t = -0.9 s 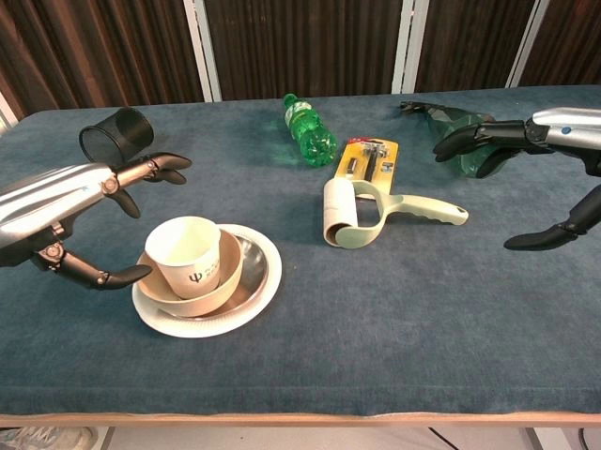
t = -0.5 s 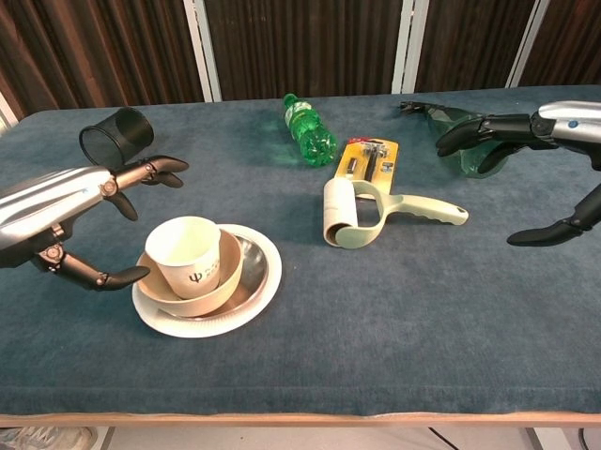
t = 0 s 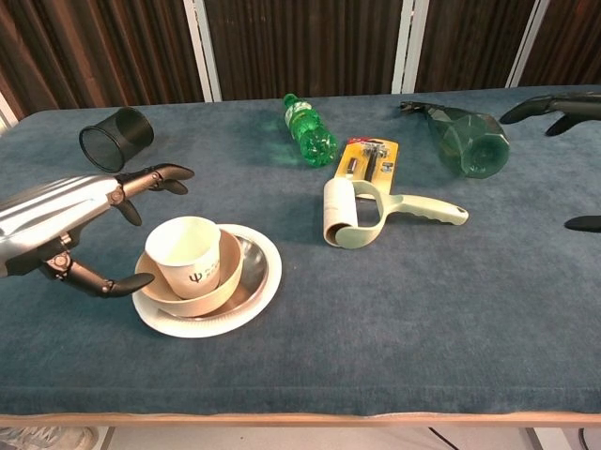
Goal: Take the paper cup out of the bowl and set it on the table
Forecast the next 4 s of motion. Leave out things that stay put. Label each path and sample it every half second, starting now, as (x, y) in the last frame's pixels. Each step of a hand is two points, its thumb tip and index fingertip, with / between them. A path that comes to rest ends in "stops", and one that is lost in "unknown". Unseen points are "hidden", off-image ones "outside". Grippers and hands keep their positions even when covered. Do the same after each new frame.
white paper cup: (187, 260) (187, 260) (187, 260) (173, 259) (114, 225) (49, 228) (29, 269) stops
left robot hand: (153, 277)/(193, 173) (174, 289)/(214, 187) (198, 286)/(233, 189) (188, 273)/(218, 204) (128, 235)/(159, 165) (63, 238)/(93, 170) (37, 285)/(71, 213) (25, 290)/(61, 197) outside

